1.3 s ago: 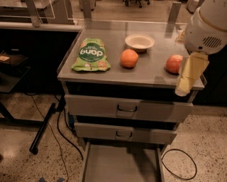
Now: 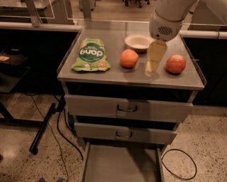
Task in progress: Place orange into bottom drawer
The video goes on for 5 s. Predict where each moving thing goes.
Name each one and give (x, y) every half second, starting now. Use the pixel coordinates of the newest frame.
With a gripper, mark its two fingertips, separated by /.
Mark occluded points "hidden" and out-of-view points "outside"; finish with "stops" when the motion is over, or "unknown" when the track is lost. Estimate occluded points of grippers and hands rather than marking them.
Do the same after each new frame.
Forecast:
robot gripper: (149, 74)/(152, 35) (133, 63)/(136, 29) (128, 60)/(132, 27) (128, 61)/(131, 29) (126, 61)/(130, 31) (126, 61)/(131, 32) (129, 61)/(133, 34) (128, 65)/(132, 38) (127, 70)/(132, 43) (127, 73)/(132, 46) (126, 74)/(131, 47)

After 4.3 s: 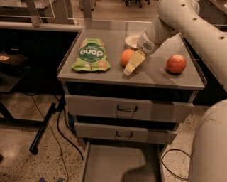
orange: (129, 58) (129, 58) (129, 58) (128, 59) (128, 59) (128, 60) (131, 64) (133, 75) (133, 72) (134, 92) (136, 106)
robot gripper: (127, 73)/(132, 45) (126, 74)/(131, 47) (127, 73)/(131, 48) (127, 69)/(130, 55) (127, 69)/(130, 56) (128, 71)/(131, 57) (131, 76)/(134, 59) (133, 88)/(137, 69) (132, 85)/(136, 66) (133, 106)/(137, 86) (134, 120)/(138, 101)

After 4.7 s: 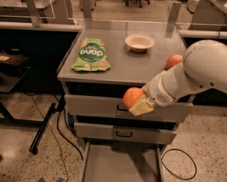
orange: (135, 99) (137, 110) (138, 121) (139, 130) (138, 132) (137, 140) (136, 145) (135, 152) (134, 159) (130, 166) (126, 173)
robot gripper: (133, 112)/(137, 93) (135, 123)/(138, 105) (136, 134)/(139, 117) (137, 142)/(139, 126) (136, 144)/(139, 128) (134, 149)/(136, 136) (132, 153)/(135, 141) (131, 160)/(134, 149) (130, 165)/(132, 157) (126, 171)/(129, 164) (122, 176)/(125, 173)

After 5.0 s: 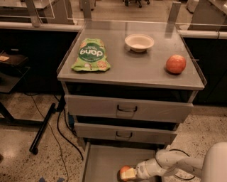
orange: (126, 173) (125, 175) (123, 176) (121, 175) (121, 174) (121, 172) stops
robot gripper: (122, 176)/(125, 173) (120, 178)/(124, 175) (119, 178)/(122, 176) (117, 176)/(120, 177) (116, 174)/(119, 176) (116, 172)/(120, 175) stops

